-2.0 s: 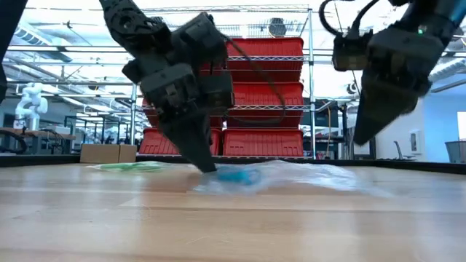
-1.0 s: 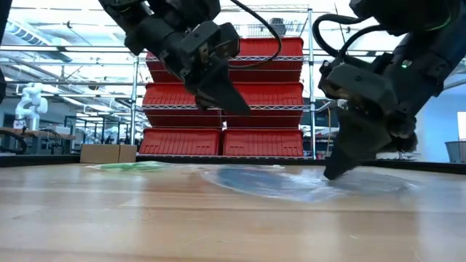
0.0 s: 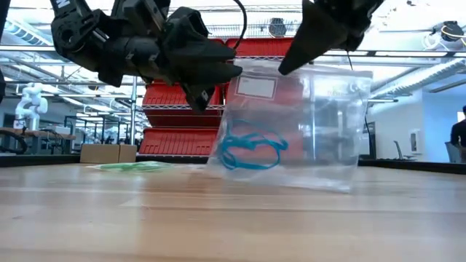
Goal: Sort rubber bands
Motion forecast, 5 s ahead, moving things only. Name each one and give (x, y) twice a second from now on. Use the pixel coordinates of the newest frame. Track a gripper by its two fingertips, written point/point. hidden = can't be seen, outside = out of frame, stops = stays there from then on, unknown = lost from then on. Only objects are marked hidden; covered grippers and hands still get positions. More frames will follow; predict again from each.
clear zip bag with blue rubber bands: (291, 125) (299, 119) (300, 116) (298, 115) (299, 116) (297, 117) (285, 120) (280, 119) (292, 117) (291, 118) (289, 119)
robot's left gripper: (242, 73)/(236, 58) (243, 67)/(237, 52) (249, 60)/(243, 46) (250, 67)/(249, 66) (250, 69)/(250, 69) (250, 68)/(250, 68) (251, 69)/(251, 69) (251, 69)/(251, 69) (250, 68)/(250, 68) (250, 69)/(250, 69) (251, 64)/(250, 61)
robot's right gripper: (281, 72)/(281, 72) (293, 59)/(293, 59) (291, 54)/(291, 54) (286, 51)/(286, 51) (267, 34)/(273, 43) (252, 53)/(255, 56) (257, 49)/(257, 49) (255, 48)/(258, 55) (255, 57)/(259, 67) (256, 57)/(256, 58) (261, 60)/(261, 60)

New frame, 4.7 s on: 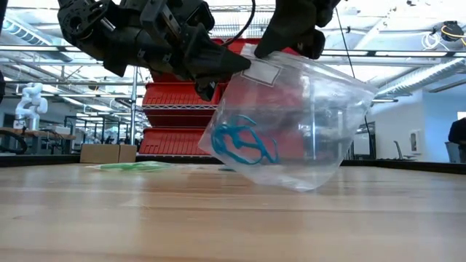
clear zip bag with blue rubber bands: (288, 118) (289, 121) (296, 122) (299, 123) (298, 123) (297, 124) (299, 125) (303, 127) (302, 128) (293, 127) (292, 126)
robot's left gripper: (250, 67)/(250, 67) (250, 60)/(249, 56) (254, 63)/(254, 63) (253, 51)/(253, 51) (254, 53)/(250, 39) (260, 63)/(257, 50) (259, 57)/(259, 57) (264, 49)/(263, 49) (261, 47)/(259, 39) (271, 64)/(269, 50) (277, 62)/(277, 59)
robot's right gripper: (258, 57)/(258, 58) (261, 60)/(261, 60) (265, 63)/(265, 63) (285, 69)/(285, 69) (278, 63)/(278, 63) (275, 63)/(275, 63) (271, 61)/(271, 61) (288, 70)/(288, 70) (289, 69)/(289, 69) (281, 63)/(281, 63) (283, 64)/(283, 64)

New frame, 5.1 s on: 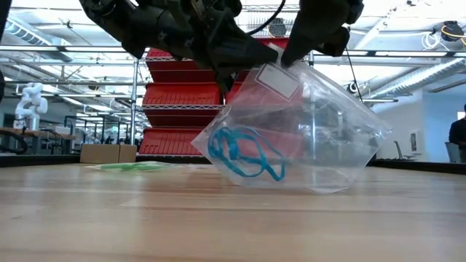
clear zip bag with blue rubber bands: (293, 126) (294, 126) (294, 122) (290, 119) (289, 120) (288, 120) (293, 118) (300, 117) (305, 118) (301, 126) (284, 144)
robot's left gripper: (277, 61)/(277, 60) (277, 62)/(277, 62) (275, 48)/(275, 48) (274, 52)/(274, 52) (274, 53)/(274, 53) (274, 53)/(274, 53) (274, 52)/(274, 52) (274, 53)/(274, 53) (274, 53)/(274, 53) (262, 89)/(262, 89) (248, 122)/(248, 122)
robot's right gripper: (283, 64)/(283, 64) (301, 69)/(301, 69) (324, 68)/(324, 68) (348, 56)/(349, 66) (286, 42)/(290, 53) (283, 54)/(284, 55) (304, 62)/(304, 62) (340, 71)/(340, 71) (376, 80)/(376, 81) (385, 83)/(384, 86) (332, 95)/(333, 97)

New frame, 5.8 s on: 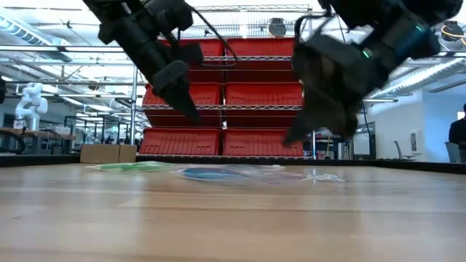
clear zip bag with blue rubber bands: (256, 174) (307, 176) (375, 173) (375, 173) (375, 173) (375, 173) (375, 173) (375, 173) (364, 172) (358, 171) (357, 172)
clear zip bag with dark teal rubber bands: (234, 168) (234, 168) (234, 168) (234, 168) (237, 168) (249, 169) (246, 171) stops
robot's left gripper: (199, 120)/(199, 120) (196, 122)/(196, 122) (203, 118)/(203, 118) (195, 129)/(195, 129) (189, 135)/(189, 135) (189, 136)/(189, 136) (189, 136)/(189, 135) (178, 149)/(178, 149) (178, 148)/(179, 148) (178, 148)/(179, 148) (183, 136)/(183, 136)
robot's right gripper: (282, 144)/(282, 144) (375, 177)/(375, 177) (357, 134)/(357, 134) (293, 140)/(293, 140) (224, 161)/(224, 161) (253, 182)/(253, 182) (252, 170)/(252, 170) (315, 143)/(315, 143) (368, 177)/(368, 177) (360, 175)/(360, 175) (354, 154)/(354, 154)

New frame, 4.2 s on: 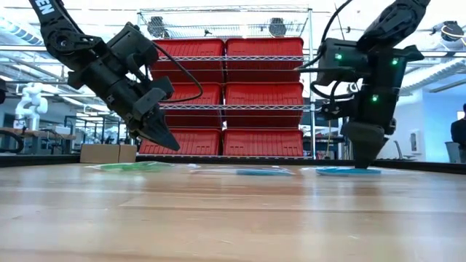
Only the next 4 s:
robot's left gripper: (178, 148)/(178, 148) (179, 148)/(179, 148) (182, 111)/(182, 111) (149, 60)/(149, 60) (131, 69)/(131, 69) (131, 69)/(131, 69) (130, 77)/(130, 77) stops
robot's right gripper: (360, 175)/(360, 175) (360, 173)/(360, 173) (343, 122)/(343, 122) (331, 52)/(331, 52) (360, 40)/(360, 40) (351, 78)/(351, 78) (351, 85)/(351, 85) stops

